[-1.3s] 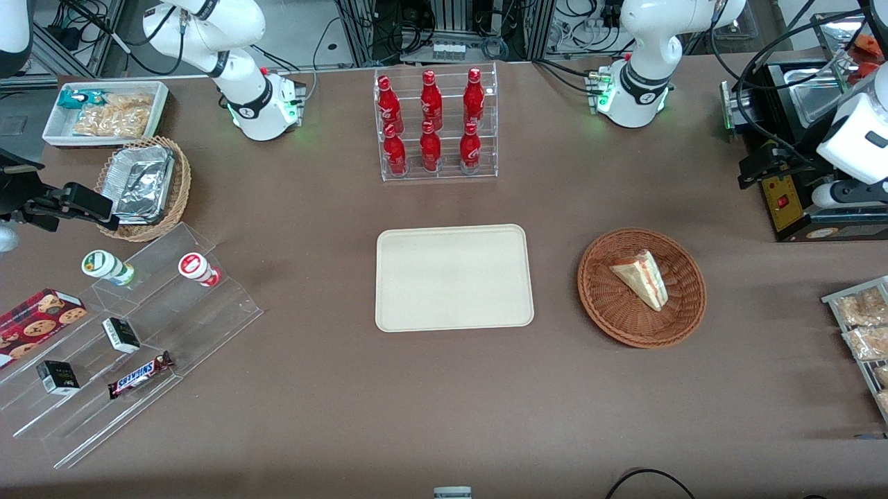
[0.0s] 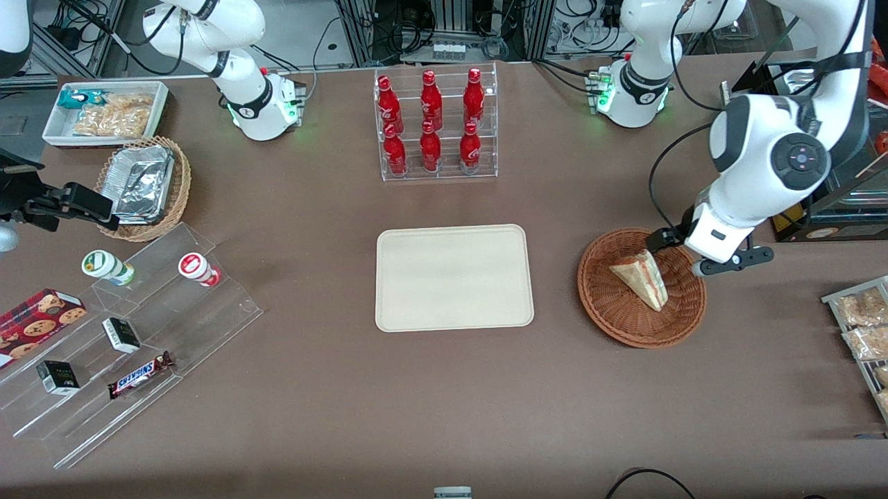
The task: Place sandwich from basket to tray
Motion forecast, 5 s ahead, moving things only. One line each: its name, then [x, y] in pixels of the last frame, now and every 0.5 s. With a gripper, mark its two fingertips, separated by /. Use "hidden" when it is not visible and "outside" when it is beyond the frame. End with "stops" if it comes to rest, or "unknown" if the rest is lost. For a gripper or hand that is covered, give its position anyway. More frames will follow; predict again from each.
triangular sandwich: [641, 279] [641, 279] [641, 279] [642, 279] [643, 285] [603, 296] [533, 288] [462, 281] stops
right gripper: [649, 249]/[658, 237] [644, 262]/[656, 251] [638, 275]/[654, 264] [636, 280]/[654, 271] [640, 284]/[658, 278] [596, 298]/[616, 294] [525, 293]/[544, 291] [454, 289]/[472, 289] [447, 291]/[466, 291] [448, 289]/[471, 287] [534, 292]/[558, 292]

